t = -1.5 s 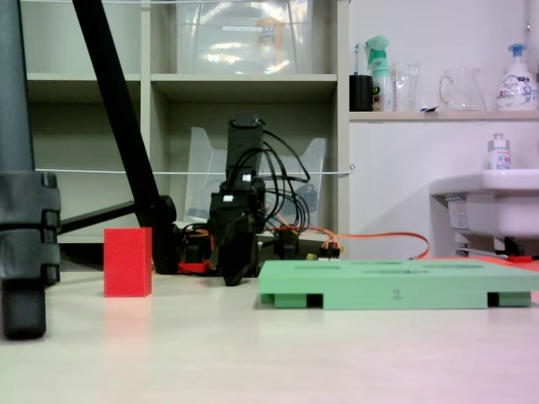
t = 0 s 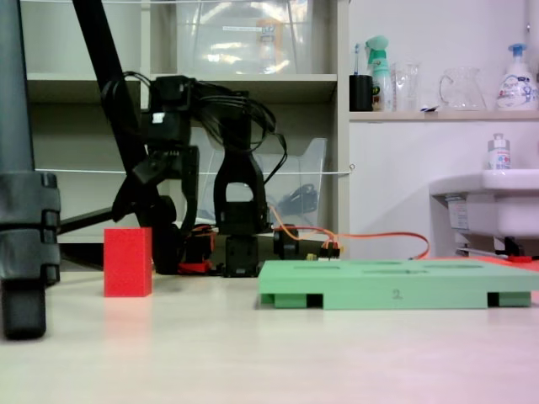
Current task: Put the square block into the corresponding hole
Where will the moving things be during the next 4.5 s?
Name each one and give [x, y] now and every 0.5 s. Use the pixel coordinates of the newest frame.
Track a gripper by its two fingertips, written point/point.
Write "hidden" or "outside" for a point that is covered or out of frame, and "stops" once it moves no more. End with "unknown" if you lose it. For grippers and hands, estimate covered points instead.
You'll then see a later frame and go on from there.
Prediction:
red square block: [127, 262] [133, 262] [148, 260] [266, 213] [324, 222] [322, 236] [322, 253] [315, 262] stops
gripper: [120, 231]/[175, 232] [106, 256]/[161, 256] [127, 265]/[164, 264] [254, 210]/[288, 208] [302, 223]/[336, 221] [301, 234]/[335, 232] [295, 266]/[336, 267] [270, 132]/[319, 132] [195, 111]/[238, 133] [242, 252]/[250, 278]

